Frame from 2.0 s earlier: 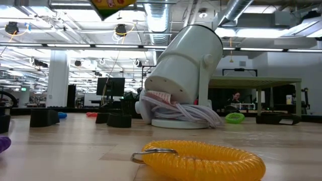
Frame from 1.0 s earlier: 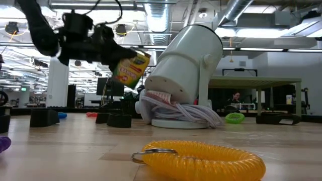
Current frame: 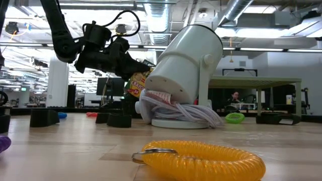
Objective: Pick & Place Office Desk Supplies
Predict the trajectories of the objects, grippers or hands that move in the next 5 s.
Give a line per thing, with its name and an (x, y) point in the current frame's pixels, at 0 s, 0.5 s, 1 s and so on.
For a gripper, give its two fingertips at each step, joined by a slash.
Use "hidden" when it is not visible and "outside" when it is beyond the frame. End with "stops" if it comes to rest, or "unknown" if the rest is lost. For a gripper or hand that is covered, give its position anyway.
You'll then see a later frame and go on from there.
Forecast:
yellow Crayola crayon box: (141, 80) (140, 88) (142, 91) (138, 94) stops
robot's left gripper: (150, 72)/(150, 69) (151, 78)/(151, 76) (152, 79)/(152, 75) (150, 63)/(150, 57) (124, 42)/(122, 33) outside outside outside outside outside outside
robot's right gripper: outside outside outside outside outside outside outside outside outside outside (294, 66)/(305, 68)

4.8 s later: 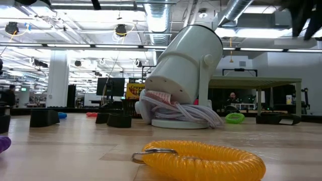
black stapler: (276, 119) (276, 119) (276, 119) (278, 118) (279, 118) (280, 118) (283, 118) stops
black marker: (290, 120) (290, 120) (290, 120) (292, 120) (293, 109) (295, 83) hidden hidden hidden hidden hidden
robot's right gripper: (296, 38)/(307, 40) (283, 88)/(299, 90) (281, 107)/(299, 108) (285, 122)/(303, 123) (286, 123)/(298, 125) (289, 95)/(289, 96) outside outside stops

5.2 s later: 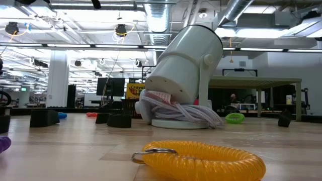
robot's right gripper: outside outside outside outside outside (269, 95)/(292, 95) (278, 119)/(302, 121) (281, 120)/(283, 120) outside outside outside

